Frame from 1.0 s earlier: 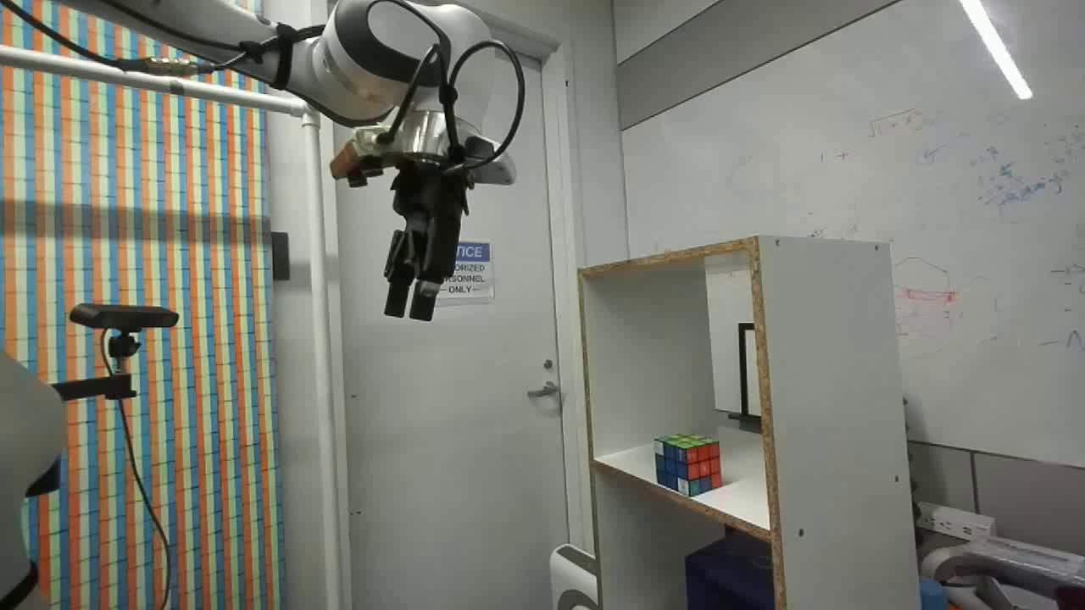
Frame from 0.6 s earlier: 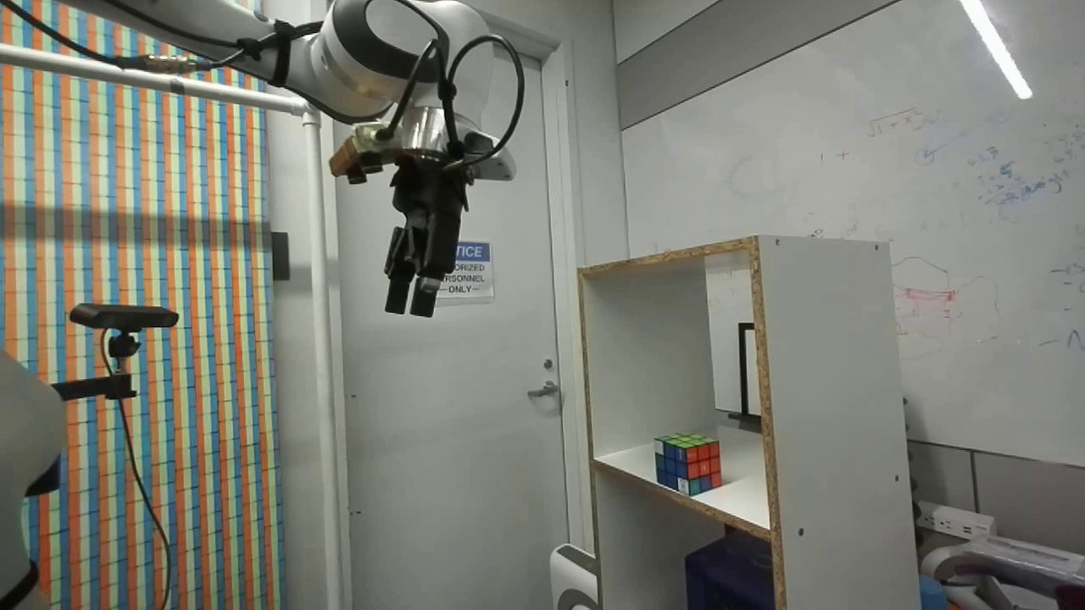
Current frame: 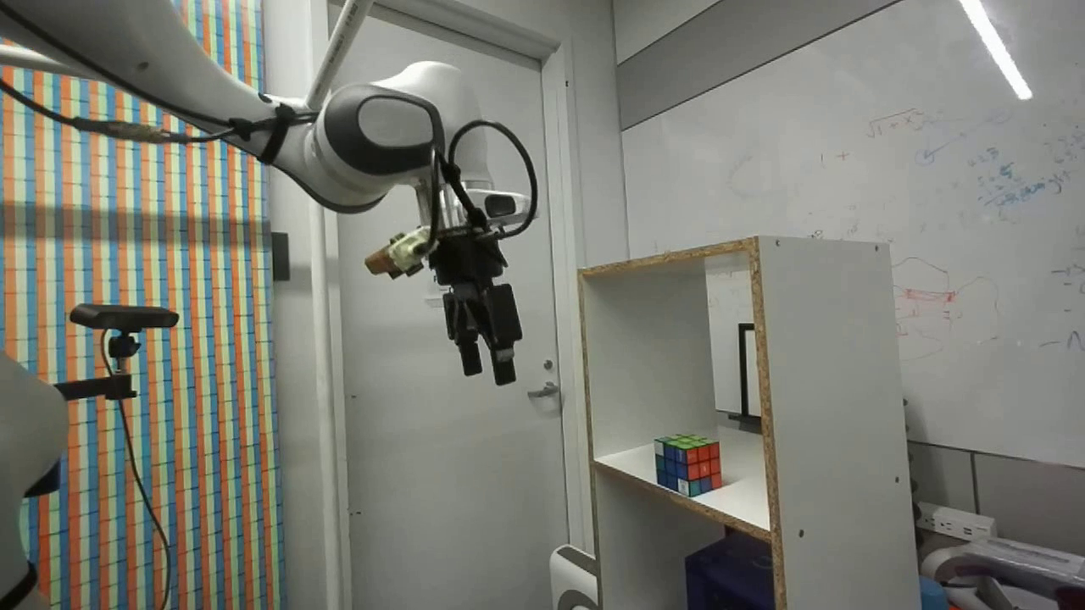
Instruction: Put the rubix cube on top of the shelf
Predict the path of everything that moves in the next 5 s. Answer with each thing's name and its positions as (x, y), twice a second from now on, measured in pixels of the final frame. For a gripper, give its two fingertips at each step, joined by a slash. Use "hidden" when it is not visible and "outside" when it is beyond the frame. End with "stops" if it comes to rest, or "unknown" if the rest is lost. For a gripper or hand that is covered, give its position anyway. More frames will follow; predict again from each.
Rubik's cube: (688, 464) (688, 464) (688, 464) (688, 464) (686, 463) (677, 459) (604, 437) (566, 372) (558, 243) (610, 173) (677, 213)
gripper: (507, 380)/(476, 373) (568, 440)/(536, 423) (617, 507)/(584, 476) (686, 464)/(646, 438) (699, 465)/(658, 440) (688, 466)/(659, 451) (596, 461)/(576, 445) (568, 380)/(554, 365) (561, 248)/(551, 240) (609, 155)/(599, 150) (685, 217)/(674, 210)

